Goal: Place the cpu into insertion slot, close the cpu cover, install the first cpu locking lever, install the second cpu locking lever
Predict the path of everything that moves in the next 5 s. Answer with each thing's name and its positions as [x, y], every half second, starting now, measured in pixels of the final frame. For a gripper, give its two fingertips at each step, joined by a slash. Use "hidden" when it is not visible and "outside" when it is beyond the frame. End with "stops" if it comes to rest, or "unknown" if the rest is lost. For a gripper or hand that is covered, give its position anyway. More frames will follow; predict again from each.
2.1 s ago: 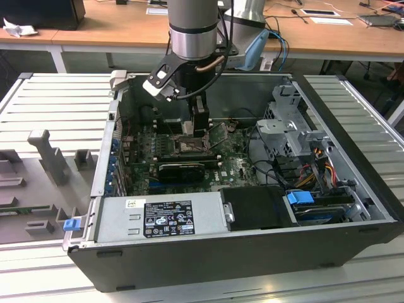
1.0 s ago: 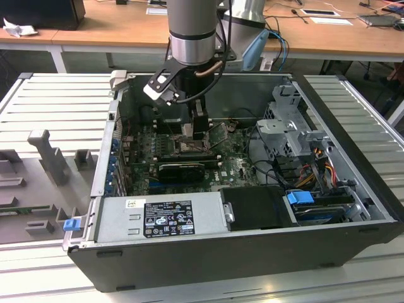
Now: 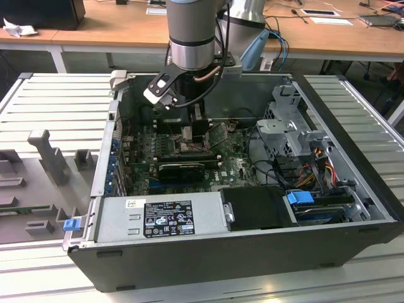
square silver CPU: [191, 134] [191, 134] [191, 135] [191, 136] [192, 137] [192, 138] [191, 139] stops
gripper: [197, 143]/[195, 129] [197, 143]/[195, 130] [197, 144]/[195, 131] [197, 144]/[195, 131] [197, 146]/[195, 132] [197, 147]/[194, 134] [196, 148]/[194, 135] [195, 149]/[193, 136] stops

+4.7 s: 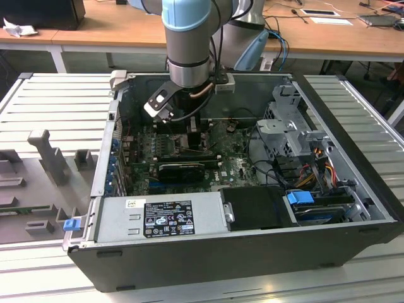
gripper: [194, 151]/[192, 138] [194, 152]/[192, 139] [194, 152]/[192, 139] [194, 152]/[192, 139] [194, 152]/[192, 139] [194, 153]/[192, 138] [194, 151]/[192, 136] [193, 146]/[193, 139] [193, 141]/[193, 141] stops

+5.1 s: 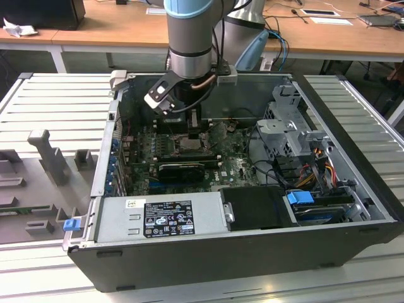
gripper: [194, 139]/[194, 139] [196, 139]/[196, 139] [196, 139]/[196, 139] [196, 137]/[196, 137] [196, 137]/[196, 136] [198, 137]/[198, 136] [199, 135]/[199, 135] [200, 134]/[200, 134] [200, 131]/[200, 131] [201, 127]/[201, 127] [203, 126]/[203, 126]

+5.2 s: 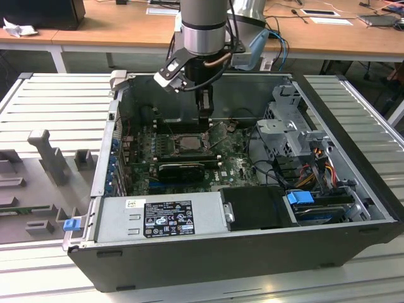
gripper: [203, 125]/[203, 125] [206, 124]/[206, 124] [207, 121]/[207, 121] [210, 120]/[210, 119] [216, 119]/[215, 119] [221, 119]/[221, 119] [224, 119]/[224, 119] [228, 119]/[227, 119] [231, 119]/[231, 119] stops

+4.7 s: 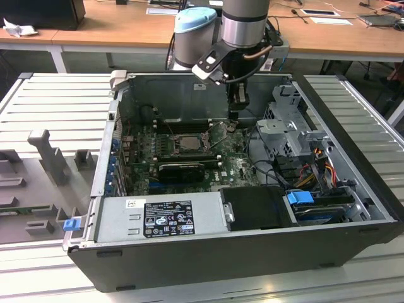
gripper: [233, 119]/[233, 119] [233, 120]/[233, 120] [234, 126]/[234, 126] [233, 130]/[233, 130] [229, 130]/[229, 130] [229, 130]/[229, 130] stops

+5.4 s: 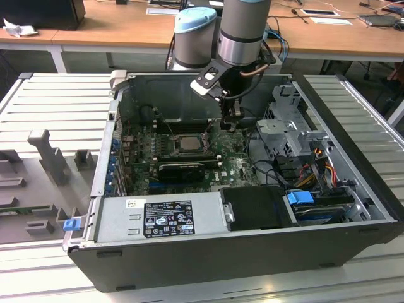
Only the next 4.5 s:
metal CPU cover frame: [211, 133] [209, 133] [206, 134] [201, 137] [197, 140] [192, 143] stops
gripper: [225, 130]/[225, 130] [222, 130]/[222, 130] [218, 130]/[218, 130] [210, 131]/[210, 131] [206, 133]/[206, 132] [204, 135]/[204, 135] [200, 136]/[200, 135] [196, 136]/[196, 135] [193, 136]/[193, 136] [193, 136]/[193, 135]

